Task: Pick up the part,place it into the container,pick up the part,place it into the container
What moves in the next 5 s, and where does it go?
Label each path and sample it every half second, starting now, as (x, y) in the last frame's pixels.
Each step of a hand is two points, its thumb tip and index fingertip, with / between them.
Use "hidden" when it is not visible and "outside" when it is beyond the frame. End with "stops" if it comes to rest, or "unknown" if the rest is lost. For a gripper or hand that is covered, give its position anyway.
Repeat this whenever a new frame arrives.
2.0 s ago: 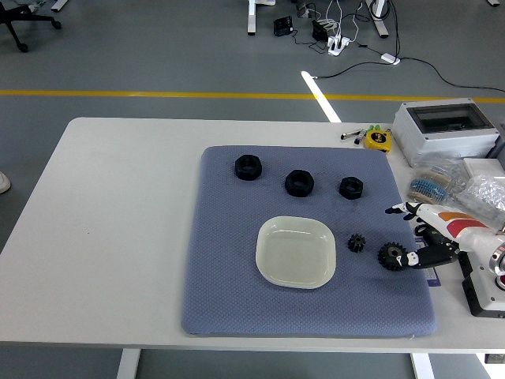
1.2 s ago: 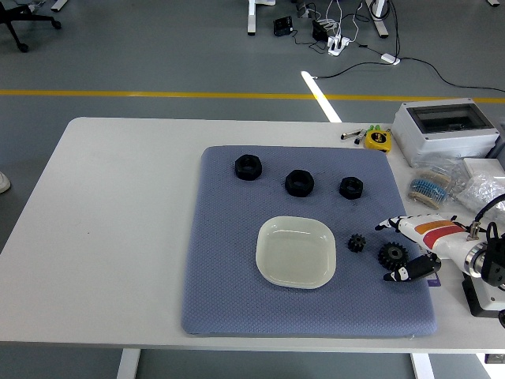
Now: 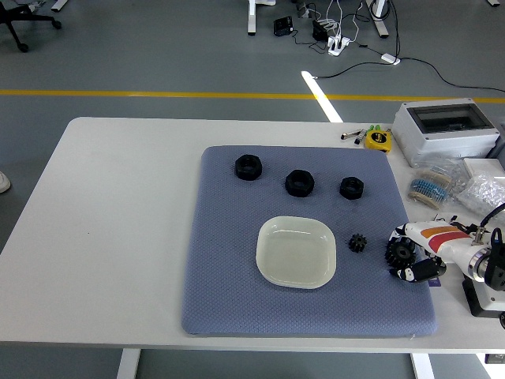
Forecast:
large black gear: (400, 253) (395, 240) (407, 235) (415, 233) (406, 236) (397, 246) (385, 265) stops
white and black robot hand: (390, 271)/(388, 246) (384, 257)/(383, 231) (395, 253)/(393, 227) (403, 249)/(401, 222) (396, 252)/(393, 226) (388, 262)/(385, 236) (386, 277)/(381, 248) (385, 267)/(375, 227) (387, 274)/(380, 235) (385, 279)/(383, 250) (383, 280)/(383, 253)

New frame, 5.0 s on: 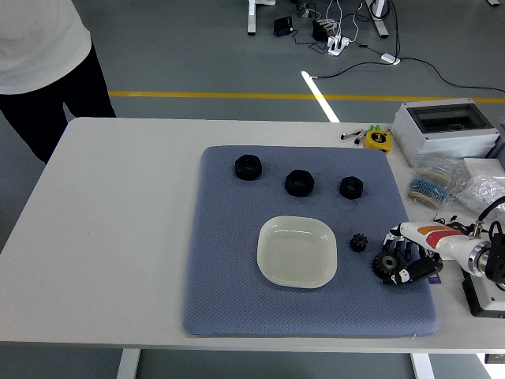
large black gear: (387, 265) (387, 265) (385, 253) (356, 236) (313, 241) (288, 250) (279, 258) stops
white and black robot hand: (383, 280)/(383, 253) (380, 278)/(383, 252) (378, 267)/(382, 240) (350, 253)/(351, 223) (309, 258)/(307, 223) (287, 262)/(280, 223) (297, 242)/(287, 179) (337, 238)/(328, 184) (346, 247)/(343, 213) (350, 252)/(348, 227) (353, 252)/(351, 233)

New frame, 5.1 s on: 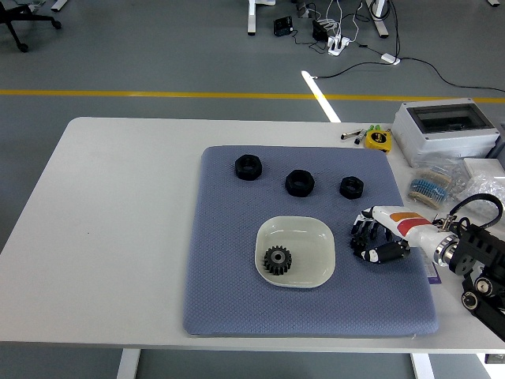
small black gear: (358, 243) (360, 239) (359, 238) (359, 238) (359, 238) (359, 238) (359, 239) (361, 239) (364, 235) (362, 227) (339, 220)
white and black robot hand: (353, 252)/(352, 234) (357, 245)/(359, 229) (358, 238)/(364, 222) (359, 243)/(360, 220) (355, 251)/(352, 216) (351, 251)/(352, 227) (352, 250)/(355, 232) (355, 248)/(359, 232) (357, 243)/(362, 227) (355, 236)/(360, 220) (334, 231)/(337, 212)

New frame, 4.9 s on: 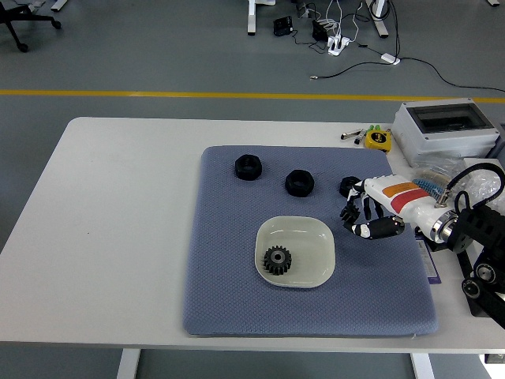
small black gear: (350, 214) (297, 243) (281, 254) (276, 255) stops
white and black robot hand: (344, 225)/(348, 207) (293, 256)/(294, 235) (282, 264)/(278, 243) (274, 264)/(274, 245) (275, 259)/(276, 239) (295, 212)/(300, 192) (377, 141)/(386, 122) (458, 178)/(453, 147) (501, 161)/(478, 145) (503, 164)/(477, 151) (499, 160)/(474, 148)

